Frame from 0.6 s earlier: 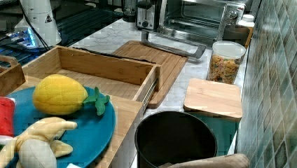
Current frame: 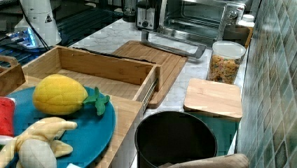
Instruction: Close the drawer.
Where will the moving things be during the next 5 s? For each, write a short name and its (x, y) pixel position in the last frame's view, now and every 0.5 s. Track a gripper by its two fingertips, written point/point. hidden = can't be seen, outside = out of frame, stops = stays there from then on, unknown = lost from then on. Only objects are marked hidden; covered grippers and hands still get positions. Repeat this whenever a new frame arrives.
wooden drawer with black handle: (95, 78) (95, 78) (95, 78) (95, 78) (95, 78) (95, 78) (95, 78) (83, 89) (71, 100) (66, 105) (61, 109)
black robot gripper: (147, 9)/(149, 9) (144, 19)/(146, 19) (140, 29)/(143, 30) (136, 38)/(139, 39) (132, 46)/(135, 47) (127, 53)/(130, 54) (120, 58)/(123, 59) (112, 68)/(115, 69) (103, 78)/(107, 79) (98, 83)/(101, 84) (92, 87)/(96, 88)

